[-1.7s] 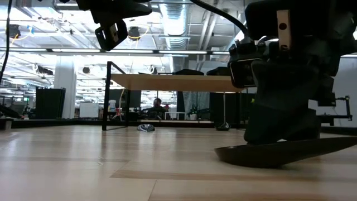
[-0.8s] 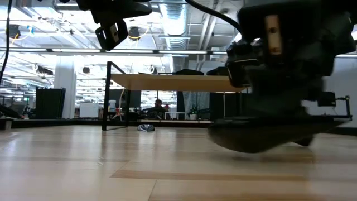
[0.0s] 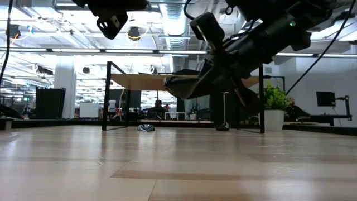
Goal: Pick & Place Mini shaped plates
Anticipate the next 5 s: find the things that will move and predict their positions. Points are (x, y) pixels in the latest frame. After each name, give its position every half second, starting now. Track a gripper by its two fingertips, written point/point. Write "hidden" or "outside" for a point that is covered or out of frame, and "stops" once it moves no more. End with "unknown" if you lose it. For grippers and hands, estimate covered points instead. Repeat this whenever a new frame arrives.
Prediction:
small dark leaf-shaped plate: (184, 87) (182, 86) (179, 83) (175, 76) (172, 70) (171, 69) (171, 67) stops
robot's left gripper: (145, 4)/outside (154, 23)/(156, 14) (154, 57)/(162, 44) (162, 55)/(170, 40) (163, 58)/(171, 43) (164, 59)/(172, 45) (162, 63)/(170, 50) (163, 64)/(170, 53) stops
robot's right gripper: (184, 98)/(184, 98) (183, 95)/(183, 95) (186, 88)/(186, 88) (182, 81)/(182, 81) (180, 76)/(180, 76) (180, 76)/(180, 76) (180, 74)/(180, 74) (179, 71)/(179, 71) stops

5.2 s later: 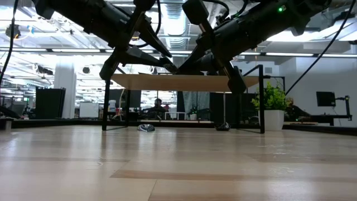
small dark leaf-shaped plate: (170, 65) (170, 65) (171, 62) (174, 3) hidden hidden hidden (162, 9) hidden hidden hidden
robot's left gripper: (165, 64)/(170, 56) (166, 63)/(170, 57) (167, 62)/(171, 56) (166, 17)/(168, 7) outside (155, 1)/outside (155, 2)/outside (162, 20)/(163, 8) (150, 5)/outside (154, 9)/outside (154, 9)/outside
robot's right gripper: (178, 70)/(178, 70) (178, 69)/(179, 69) (179, 45)/(182, 51) (188, 3)/(189, 11) outside/(191, 2) outside outside/(182, 11) (174, 4)/(176, 37) outside/(169, 18) outside/(169, 17) outside/(171, 16)

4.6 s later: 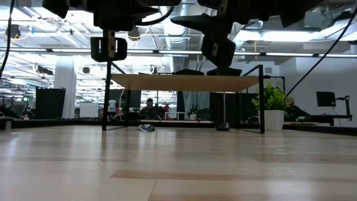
small dark leaf-shaped plate: hidden hidden (158, 4) (159, 3) hidden (163, 4) (151, 31) (150, 38) (150, 39) (150, 36) (151, 34)
robot's left gripper: (154, 9)/outside (154, 9)/outside (156, 10)/outside (162, 20)/outside (168, 34)/outside outside (139, 7)/outside outside (124, 27)/(108, 24) (128, 24)/(114, 26) (133, 11)/(121, 14)
robot's right gripper: outside/(170, 19) (171, 0)/(171, 15) (170, 4)/(170, 9) (170, 4)/(170, 9) (172, 2)/(172, 6) (172, 7)/(172, 10) (167, 45)/(167, 47) (169, 54)/(170, 56) (167, 50)/(168, 52) stops

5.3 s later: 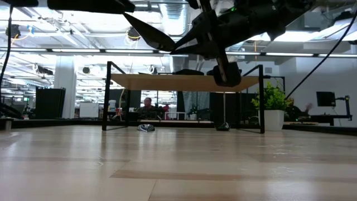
small dark leaf-shaped plate: (150, 34) (151, 37) (150, 37) (149, 35) (148, 34) (147, 36) (180, 91) (207, 133) stops
robot's left gripper: (134, 7)/(124, 9) (142, 13)/(135, 14) (146, 17)/(140, 18) (148, 20)/(144, 20) (146, 19)/(144, 19) (145, 19)/(145, 19) (145, 19)/(145, 19) (145, 25)/(145, 23) (153, 33)/(154, 27) (164, 37)/(166, 29) outside
robot's right gripper: (167, 52)/(168, 53) (166, 53)/(167, 54) (166, 53)/(167, 54) (166, 52)/(166, 53) (164, 46)/(164, 47) (164, 45)/(164, 48) (165, 46)/(167, 54) (169, 52)/(172, 60) (203, 41)/(205, 48) (255, 75)/(255, 79) (250, 145)/(250, 144)

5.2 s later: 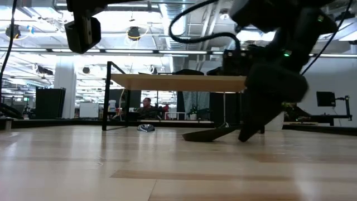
small dark leaf-shaped plate: (209, 135) (199, 135) (199, 135) (196, 135) (192, 135) stops
robot's left gripper: outside outside outside outside outside outside outside outside (240, 24)/(245, 16) (217, 70)/(222, 62) (195, 97)/(196, 94)
robot's right gripper: (240, 143)/(240, 142) (212, 120)/(213, 121) (240, 132)/(239, 132) (202, 145)/(202, 144) (178, 118)/(178, 119) (221, 13)/(219, 19) outside outside outside (306, 3)/(301, 7) (308, 22)/(302, 25)

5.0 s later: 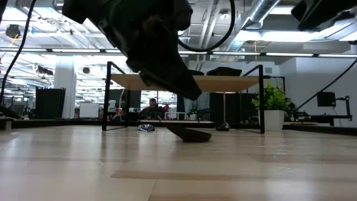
robot's left gripper: (195, 97)/(196, 94) (211, 106)/(215, 104) (202, 117)/(206, 117) (202, 120)/(205, 119) (204, 106)/(208, 104) outside (195, 54)/(199, 39) (210, 97)/(216, 90) (198, 118)/(204, 117) (196, 127)/(202, 127) (195, 131)/(201, 132)
robot's right gripper: (308, 22)/(302, 25) (308, 24)/(303, 27) (308, 23)/(303, 27) (308, 23)/(303, 27) (308, 23)/(303, 26) (309, 25)/(304, 28) (311, 29)/(305, 31) (300, 39)/(296, 40) (294, 53)/(290, 54) stops

